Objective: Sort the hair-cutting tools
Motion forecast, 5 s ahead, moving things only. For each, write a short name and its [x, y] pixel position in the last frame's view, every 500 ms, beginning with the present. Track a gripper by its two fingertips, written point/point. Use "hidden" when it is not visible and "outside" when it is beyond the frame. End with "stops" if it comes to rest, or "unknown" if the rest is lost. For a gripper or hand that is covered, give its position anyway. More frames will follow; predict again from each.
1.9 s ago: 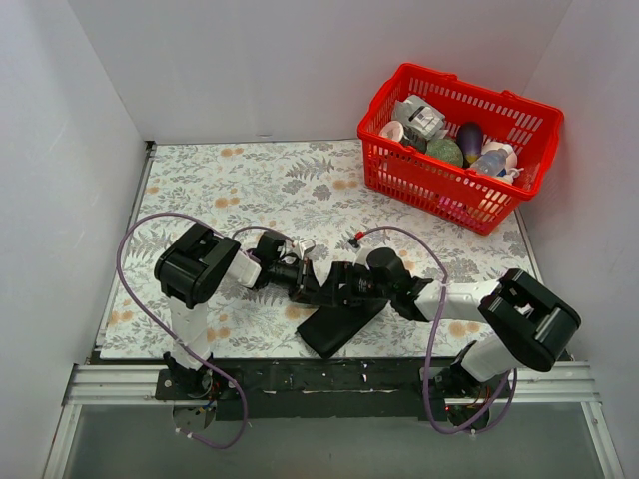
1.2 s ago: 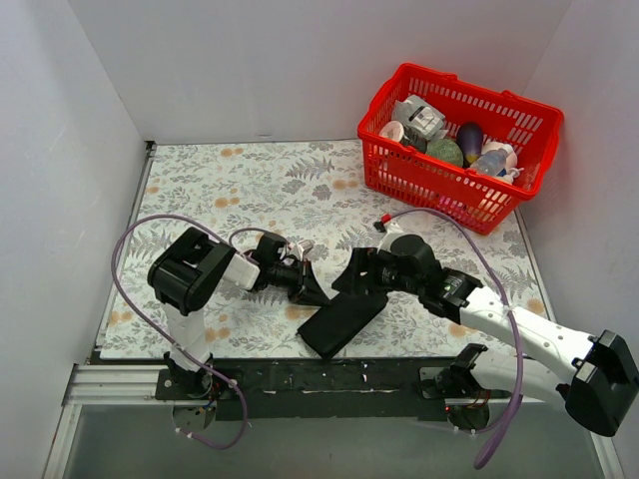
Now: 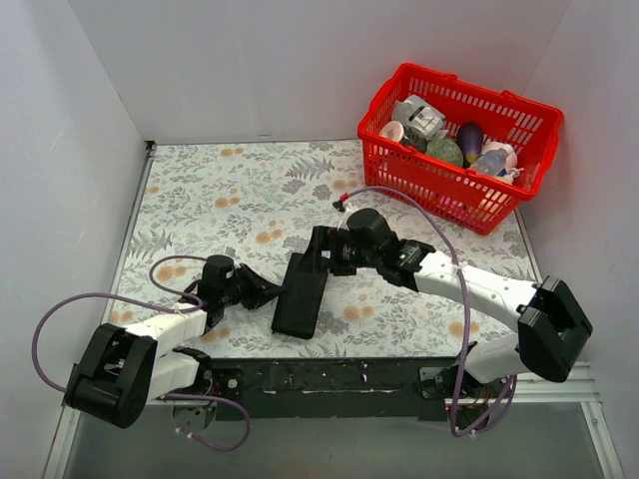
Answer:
black zippered case: [302, 295] [298, 297] [295, 296] [296, 296] [298, 297] [305, 303] [312, 308] [319, 313] [325, 318] [318, 287] [321, 266]
robot's left gripper: [280, 289]/[281, 288] [278, 292]/[278, 290] [276, 291]/[277, 290] [276, 292]/[277, 290] [276, 290]/[277, 289] [282, 292]/[284, 288] [299, 291]/[301, 285] [305, 297]/[306, 296] [313, 297]/[314, 296] [303, 268]/[304, 268] [305, 248]/[305, 247]
robot's right gripper: [296, 268]/[321, 268] [297, 288]/[320, 288] [293, 285]/[315, 285] [283, 280]/[305, 279] [291, 293]/[312, 292] [291, 293]/[309, 293] [295, 302]/[313, 301] [299, 310]/[317, 308] [307, 312]/[327, 308] [331, 293]/[354, 289] [327, 288]/[352, 288]

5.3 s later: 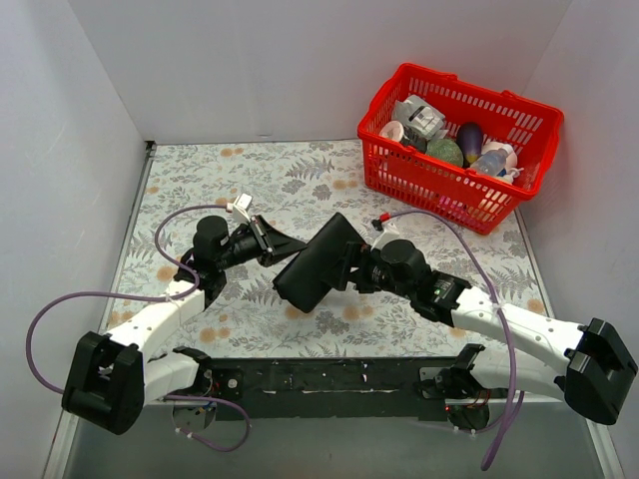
black zippered case: [319, 262] [324, 261] [328, 259] [327, 246] [323, 245] [312, 249] [305, 251] [311, 241] [301, 231] [287, 229] [282, 231]
robot's left gripper: [305, 244]/[305, 244] [303, 241]/[303, 240] [308, 246]/[308, 245] [304, 247]/[314, 238] [302, 247]/[313, 242] [308, 252]/[309, 245] [311, 251]/[310, 251] [317, 247]/[317, 245] [309, 210]/[311, 205] [289, 229]/[293, 223] [286, 228]/[289, 222]
robot's right gripper: [322, 274]/[347, 275] [330, 251]/[342, 253] [337, 251]/[337, 251] [335, 233]/[335, 233] [330, 237]/[330, 237] [317, 238]/[317, 238] [310, 243]/[310, 243] [324, 253]/[337, 248] [326, 303]/[336, 296] [303, 265]/[317, 259] [296, 271]/[309, 267]

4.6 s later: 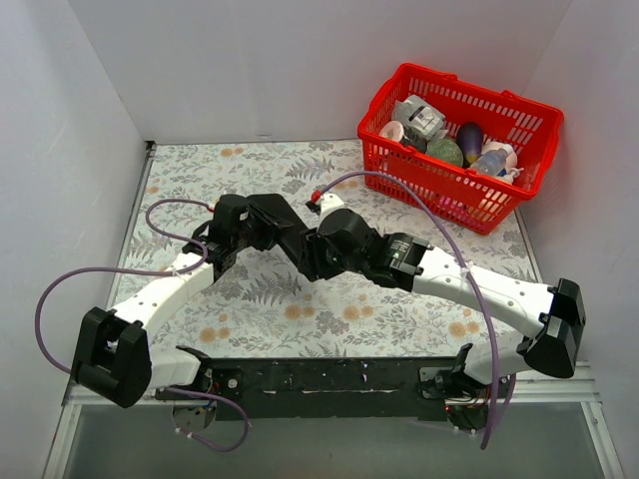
black zippered case: [285, 232] [282, 231] [282, 230] [282, 230] [283, 229] [288, 230] [298, 233] [303, 234] [312, 238] [316, 240] [318, 245]
robot's left gripper: [287, 229]/[291, 223] [286, 228]/[289, 222] [287, 228]/[290, 222] [287, 228]/[290, 222] [287, 227]/[290, 221] [292, 228]/[295, 222] [303, 232]/[306, 227] [310, 233]/[312, 228] [317, 237]/[320, 232] [322, 239]/[325, 235] [320, 246]/[322, 242]
robot's right gripper: [299, 268]/[312, 262] [295, 271]/[307, 267] [292, 266]/[301, 265] [294, 270]/[298, 269] [297, 269]/[297, 269] [301, 271]/[301, 271] [309, 277]/[309, 277] [316, 283]/[316, 283] [323, 293]/[323, 293] [340, 297]/[340, 297] [354, 299]/[354, 299]

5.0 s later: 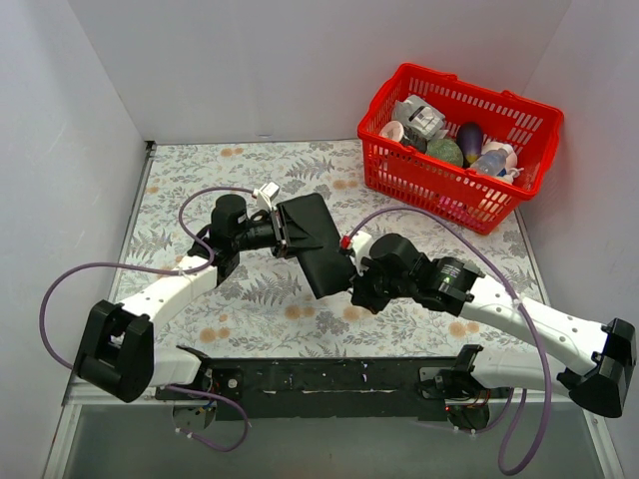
black zippered case: [318, 245] [317, 245] [313, 243] [306, 242] [302, 247] [297, 258] [294, 267] [296, 258] [299, 249] [302, 230] [302, 231]
robot's left gripper: [320, 246]/[322, 242] [319, 245]/[321, 242] [316, 244]/[318, 241] [309, 244]/[311, 242] [307, 246]/[309, 245] [301, 258]/[304, 257] [299, 269]/[301, 269] [301, 257]/[304, 255] [300, 252]/[304, 250] [305, 228]/[308, 225] [305, 229]/[307, 226]
robot's right gripper: [353, 299]/[353, 299] [358, 298]/[358, 298] [359, 292]/[359, 292] [356, 289]/[356, 289] [353, 289]/[353, 289] [345, 297]/[345, 297] [338, 317]/[338, 317] [309, 328]/[309, 328] [291, 320]/[291, 320] [302, 337]/[310, 319] [360, 285]/[360, 285]

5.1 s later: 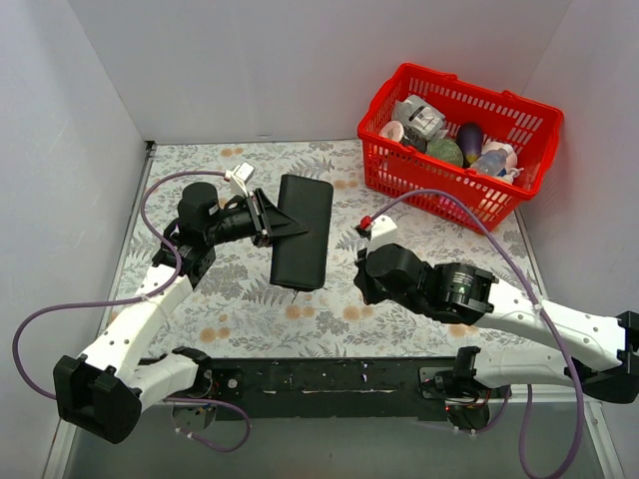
robot's right gripper: [356, 279]/[356, 279] [329, 280]/[329, 280] [320, 292]/[320, 292] [319, 295]/[319, 295] [308, 287]/[308, 287] [324, 287]/[324, 287] [344, 278]/[344, 278] [331, 281]/[331, 281] [326, 282]/[326, 282] stops

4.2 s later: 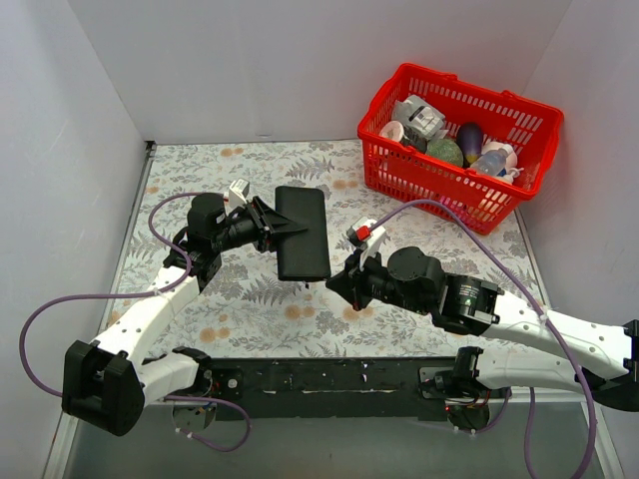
black zippered case: [303, 234] [301, 233] [300, 233] [298, 232] [297, 232] [290, 225] [284, 218] [284, 216] [294, 226] [304, 235] [308, 239]
robot's left gripper: [304, 231]/[305, 226] [304, 231]/[305, 226] [304, 232]/[305, 227] [304, 230]/[305, 225] [300, 230]/[302, 225] [294, 225]/[295, 220] [289, 217]/[291, 213] [288, 214]/[289, 210] [305, 229]/[306, 224] [309, 235]/[310, 230] [311, 241]/[313, 237]
robot's right gripper: [326, 282]/[326, 282] [328, 285]/[331, 282] [326, 285]/[327, 283] [323, 280]/[323, 280] [315, 279]/[315, 279] [312, 271]/[312, 271] [312, 261]/[312, 261] [307, 262]/[320, 251] [322, 277]/[342, 263] [331, 278]/[350, 268] [332, 290]/[347, 283]

